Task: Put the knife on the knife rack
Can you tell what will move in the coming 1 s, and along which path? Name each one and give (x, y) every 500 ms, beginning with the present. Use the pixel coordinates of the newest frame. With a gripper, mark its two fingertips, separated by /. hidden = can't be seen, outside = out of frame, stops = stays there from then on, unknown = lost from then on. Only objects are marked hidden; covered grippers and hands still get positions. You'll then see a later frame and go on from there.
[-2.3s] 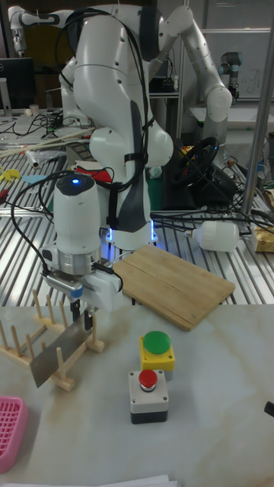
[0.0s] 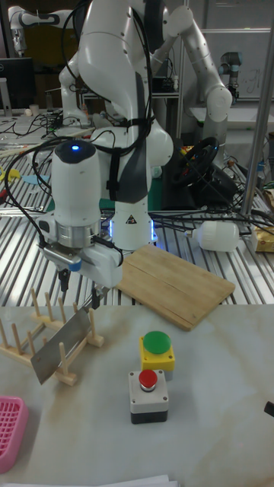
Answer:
robot gripper: (65, 291)/(95, 308) (68, 277)/(100, 292) (71, 263)/(105, 276)

